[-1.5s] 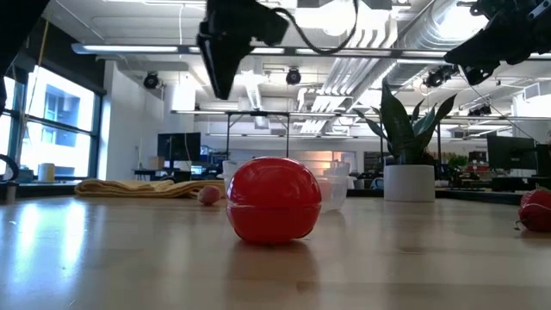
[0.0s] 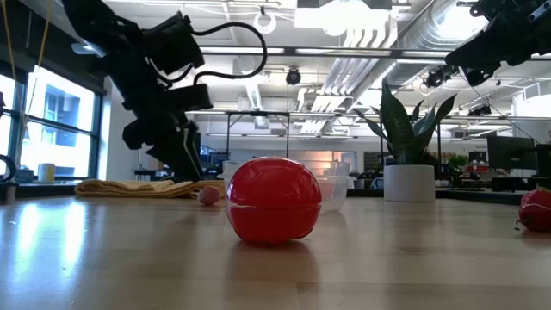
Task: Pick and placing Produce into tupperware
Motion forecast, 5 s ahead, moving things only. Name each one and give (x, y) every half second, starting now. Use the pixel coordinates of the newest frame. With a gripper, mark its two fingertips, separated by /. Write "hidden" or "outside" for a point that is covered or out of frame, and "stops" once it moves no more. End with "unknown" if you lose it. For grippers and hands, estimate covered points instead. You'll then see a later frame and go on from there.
small pink round fruit: (209, 195) (209, 195) (209, 195) (209, 195) (210, 195) (209, 194) (208, 192) (213, 172) (238, 141) (262, 150) hidden
robot's left gripper: (202, 178)/(199, 181) (205, 178)/(200, 181) (210, 183)/(205, 186) (213, 198)/(207, 203) (217, 197)/(212, 200) (215, 197)/(213, 200) (215, 198)/(212, 200) (216, 174)/(214, 176) (252, 118)/(251, 119) (268, 153)/(267, 155) (266, 163)/(265, 165)

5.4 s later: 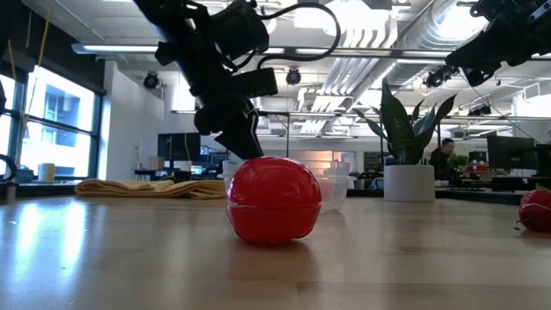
robot's left gripper: (265, 167)/(264, 170) (263, 168)/(261, 172) (243, 139)/(240, 140) (112, 118)/(111, 116) (48, 147)/(40, 149) outside outside outside (1, 176)/(12, 181) outside/(4, 197) outside

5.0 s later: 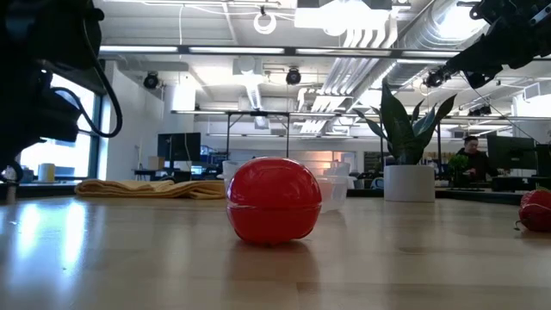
small reddish fruit: hidden hidden hidden hidden hidden hidden hidden hidden hidden (2, 195) (117, 172)
robot's left gripper: outside outside outside outside outside outside outside outside outside (2, 194)/(14, 201) (118, 173)/(128, 175)

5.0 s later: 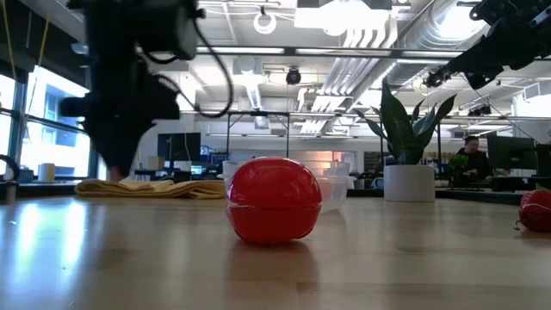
small reddish fruit: (117, 172) (220, 148) hidden hidden hidden hidden hidden hidden hidden hidden hidden
clear plastic tupperware: (286, 186) (286, 186) (286, 186) (283, 186) (274, 185) stops
robot's left gripper: (118, 173)/(128, 175) (219, 148)/(226, 147) (255, 154)/(262, 154) (255, 172)/(262, 172) (251, 174)/(259, 175) (247, 175)/(255, 176) (247, 181)/(255, 182) (243, 180)/(256, 182) (252, 146)/(259, 143) (220, 92)/(214, 84) (266, 89)/(249, 79)

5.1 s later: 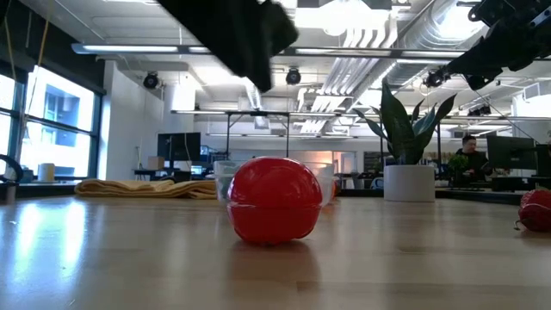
robot's left gripper: (266, 95)/(248, 84) (278, 100)/(262, 91) (266, 130)/(246, 121) (277, 124)/(259, 115) (286, 129)/(258, 118) (288, 142)/(237, 131) (299, 167)/(251, 169) (302, 202)/(256, 216) (311, 212)/(267, 230) (315, 231)/(270, 255) (309, 235)/(269, 255)

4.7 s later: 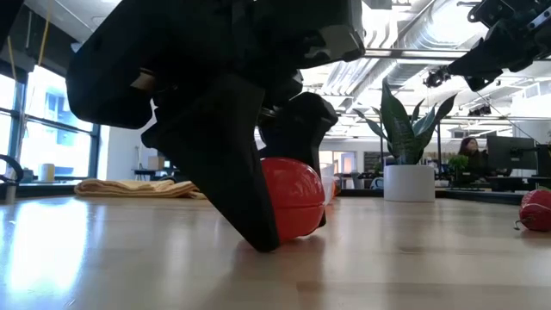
red plastic tomato: (280, 200) (278, 199) (276, 199) (275, 199) (274, 199) (279, 121) (305, 38) (297, 99) (289, 161) (282, 183) (282, 183)
robot's left gripper: (315, 232)/(269, 255) (309, 235)/(268, 255) (308, 236)/(269, 255) (303, 239)/(265, 257) (303, 239)/(265, 257) (314, 151)/(279, 156) (325, 62)/(305, 59) (317, 122)/(301, 121) (304, 172)/(287, 174) (295, 185)/(279, 189) (296, 182)/(278, 190)

